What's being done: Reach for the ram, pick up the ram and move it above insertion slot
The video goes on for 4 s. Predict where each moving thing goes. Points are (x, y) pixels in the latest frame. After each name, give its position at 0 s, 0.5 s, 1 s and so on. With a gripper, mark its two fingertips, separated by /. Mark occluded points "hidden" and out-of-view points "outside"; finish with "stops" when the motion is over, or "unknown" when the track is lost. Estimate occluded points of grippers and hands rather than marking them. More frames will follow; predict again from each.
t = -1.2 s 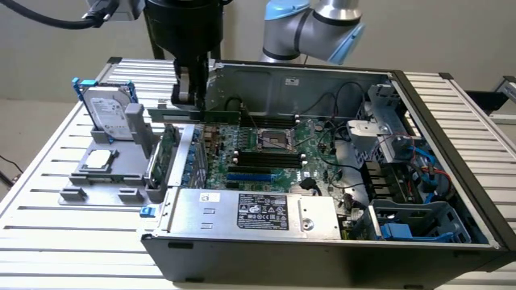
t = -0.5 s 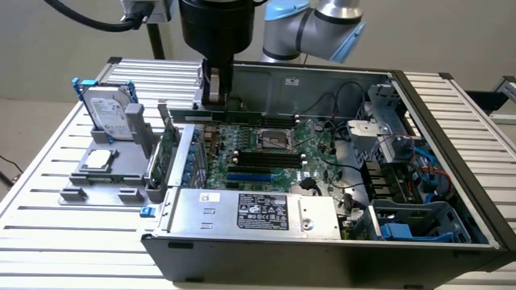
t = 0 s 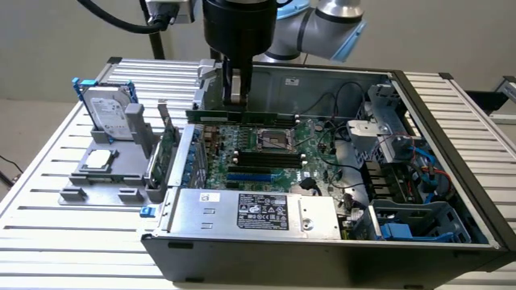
green RAM stick: (231, 118) (245, 116) (254, 112) (260, 106) (262, 105) (264, 104) (267, 102) stops
gripper: (234, 116)/(233, 117) (249, 115)/(249, 117) (259, 111)/(259, 113) (262, 106)/(263, 107) (265, 104)/(265, 106) (267, 103)/(267, 104) (269, 102)/(269, 103) stops

